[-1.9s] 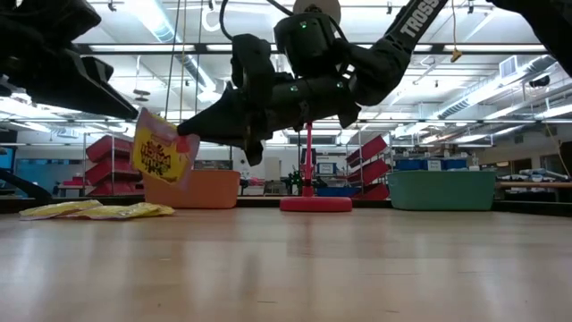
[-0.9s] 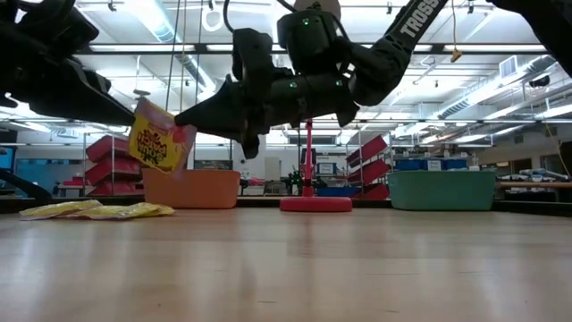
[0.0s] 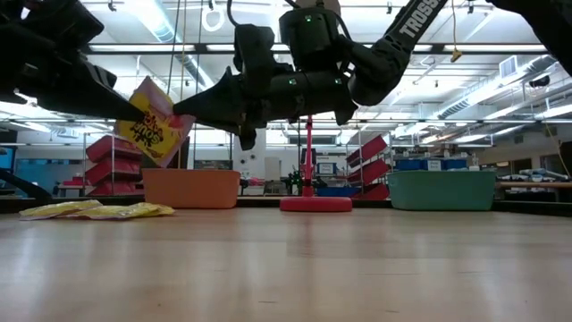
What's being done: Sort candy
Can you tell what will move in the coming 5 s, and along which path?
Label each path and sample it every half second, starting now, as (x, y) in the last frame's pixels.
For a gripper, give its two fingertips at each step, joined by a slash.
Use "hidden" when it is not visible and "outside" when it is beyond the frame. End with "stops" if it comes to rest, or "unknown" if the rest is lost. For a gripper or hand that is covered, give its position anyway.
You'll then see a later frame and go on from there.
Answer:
yellow Sour Patch candy packet: (156, 123) (164, 95) (178, 62) (193, 63) (209, 107) (206, 156) (200, 168) hidden hidden hidden hidden
robot's left gripper: (142, 116)/(142, 116) (149, 86)/(149, 86) (171, 40)/(171, 40) (181, 55)/(181, 55) (205, 94)/(205, 94) (204, 147)/(204, 147) (201, 164)/(201, 164) (200, 167)/(203, 165) (207, 159)/(213, 154) (195, 111)/(198, 105) (136, 112)/(136, 103)
robot's right gripper: (176, 109)/(176, 110) (204, 93)/(204, 93) (262, 83)/(262, 83) (292, 90)/(292, 90) (334, 59)/(334, 59) (341, 43)/(341, 43) (340, 42)/(340, 42) (339, 42)/(339, 42) (339, 42)/(339, 42) (315, 68)/(315, 68) (301, 67)/(301, 67)

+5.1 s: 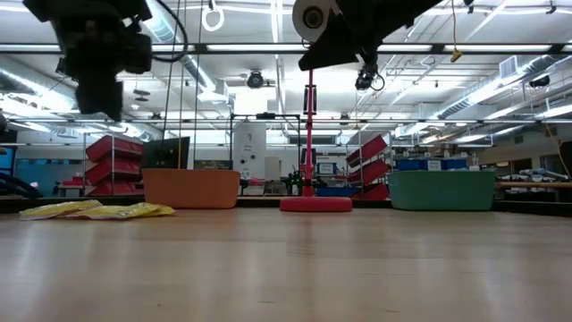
yellow Sour Patch candy packet: (59, 209) (59, 209) (59, 209) (59, 209) (61, 207) (63, 206) (94, 183) (126, 161) (214, 56) (234, 35) (231, 13)
robot's left gripper: (123, 119)/(122, 110) (75, 156)/(78, 153) (74, 165)/(78, 164) (53, 195)/(58, 196) (50, 214)/(56, 216) (51, 216)/(56, 217) (73, 200)/(73, 200) (124, 152)/(124, 152) (204, 57)/(204, 57) (220, 32)/(220, 32) (226, 4)/(226, 4)
robot's right gripper: (301, 67)/(301, 68) (301, 72)/(301, 72) (300, 72)/(300, 73) (300, 72)/(300, 73) (299, 72)/(300, 72) (299, 71)/(299, 71) (299, 72)/(299, 72) (299, 72)/(299, 72) (276, 60)/(278, 62) (271, 21)/(281, 24) (262, 7)/(270, 27)

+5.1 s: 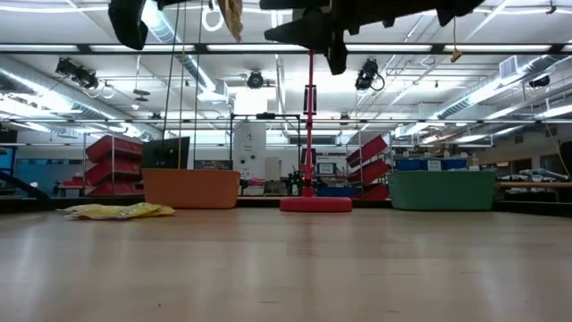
yellow Sour Patch candy packet: (231, 9) hidden hidden hidden hidden hidden (264, 0) (289, 37) hidden hidden hidden
robot's right gripper: (262, 8)/(267, 32) outside/(273, 15) outside outside outside outside outside (295, 34)/(295, 34) (305, 29)/(305, 29) outside outside

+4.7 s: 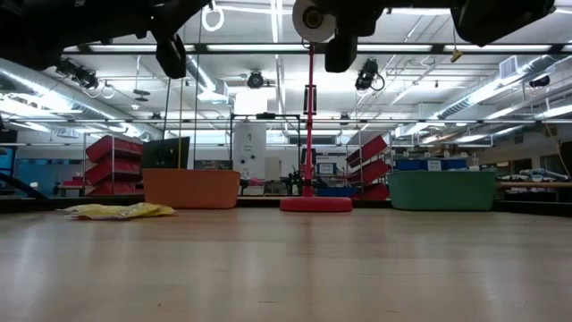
yellow Sour Patch candy packet: hidden hidden (256, 0) (255, 1) (255, 3) (255, 4) (255, 5) (240, 5) (219, 35) (206, 78) (196, 122)
robot's left gripper: outside outside (229, 12)/outside (230, 12)/outside (234, 5)/outside (236, 17)/outside (235, 5)/(235, 5) outside (214, 18)/(214, 18) (198, 93)/(198, 93) (195, 146)/(195, 146)
robot's right gripper: outside outside outside outside outside (264, 0)/(264, 0) (268, 2)/outside (306, 5)/(306, 2) (315, 14)/(315, 14) (331, 39)/(331, 39) (330, 39)/(330, 39)

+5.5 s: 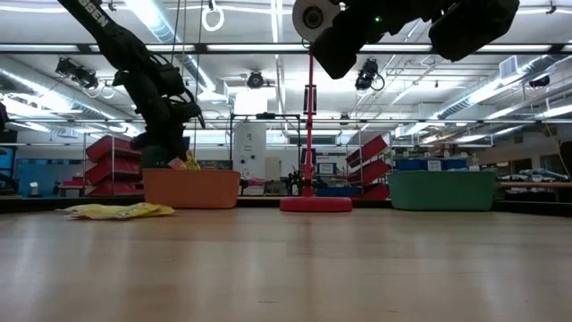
robot's left gripper: (185, 161)/(185, 160) (169, 167)/(171, 167) (162, 159)/(165, 159) (187, 86)/(188, 83) (141, 69)/(140, 65) (107, 94)/(105, 91) (104, 30)/(103, 29) outside (118, 32)/(118, 32) (123, 28)/(123, 27) (124, 27)/(124, 27)
robot's right gripper: (330, 39)/(330, 39) (331, 39)/(331, 39) (322, 33)/(322, 33) (266, 18)/(266, 18) (228, 1)/(228, 1) (214, 15)/(214, 15) (157, 44)/(157, 44) (109, 143)/(109, 143) (129, 189)/(135, 187) (126, 198)/(142, 193) (129, 221)/(141, 217)

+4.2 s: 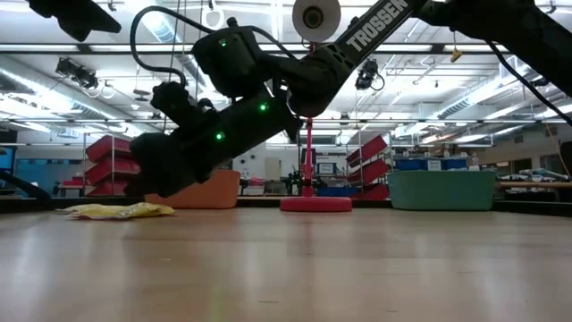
yellow Sour Patch candy packet: (111, 212) (111, 211) (112, 211) (121, 184) (132, 100) (132, 37) (139, 42) (135, 52) (134, 70) (142, 73) (150, 67)
robot's left gripper: (121, 30)/(121, 30) (124, 26)/(123, 26) (124, 33)/(124, 33) (129, 51)/(129, 51) (118, 49)/(112, 46) (121, 55)/(97, 43) (135, 49)/(118, 38) (125, 56)/(124, 56) (117, 78)/(117, 78) (132, 78)/(131, 78) (141, 69)/(141, 69)
robot's right gripper: (126, 190)/(137, 187) (124, 217)/(140, 212) (136, 221)/(138, 220) (141, 183)/(141, 183) (160, 71)/(160, 71) (167, 26)/(167, 26) (169, 27)/(169, 27) (170, 31)/(170, 33) (173, 47)/(174, 47) (165, 37)/(170, 36) (168, 41)/(174, 39)

